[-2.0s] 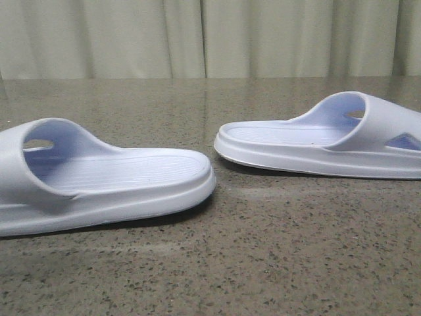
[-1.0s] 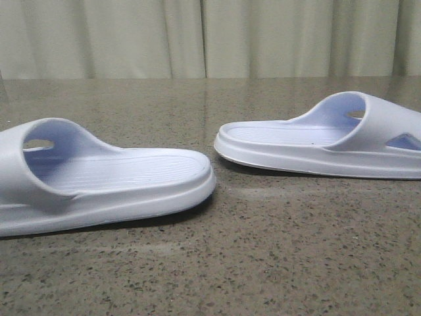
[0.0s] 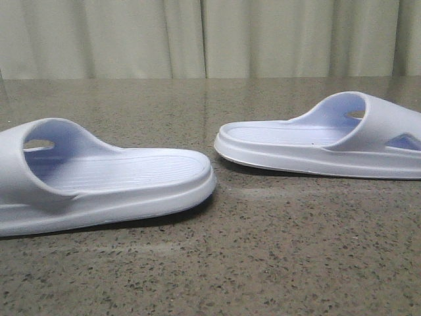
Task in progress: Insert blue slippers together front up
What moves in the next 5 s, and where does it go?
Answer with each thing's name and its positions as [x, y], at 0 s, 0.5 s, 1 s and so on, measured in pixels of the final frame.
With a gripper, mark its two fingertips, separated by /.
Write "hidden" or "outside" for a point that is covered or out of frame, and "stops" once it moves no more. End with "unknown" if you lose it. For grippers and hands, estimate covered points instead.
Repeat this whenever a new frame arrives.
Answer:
pale blue slipper: [89, 179] [89, 179] [89, 179] [90, 179] [94, 176] [94, 165] [104, 110] [117, 45] [122, 18] stops

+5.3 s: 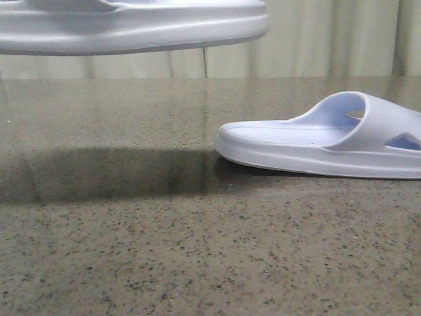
pale blue slipper: [122, 19] [122, 19] [122, 20] [122, 20] [122, 21] [126, 23] [126, 13] [120, 6] [159, 8] [173, 12] [156, 25]
pale blue slipper: [332, 140] [332, 140] [331, 140] [330, 132] hidden hidden hidden hidden hidden hidden [207, 4]

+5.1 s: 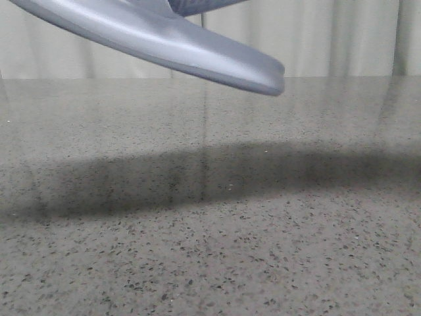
pale blue slipper: [151, 30] [150, 24] [145, 16] [126, 73] [132, 113] [141, 130] [143, 143] [143, 151] stops
pale blue slipper: [207, 4] [212, 3] hidden [266, 53] [264, 83] [268, 99] [266, 110] [260, 113] stops
left gripper: outside outside outside outside [27, 76]/[14, 102] [36, 97]/[23, 120] [43, 99]/[23, 142] [33, 100]/[9, 157] [17, 86]/[0, 145] outside outside

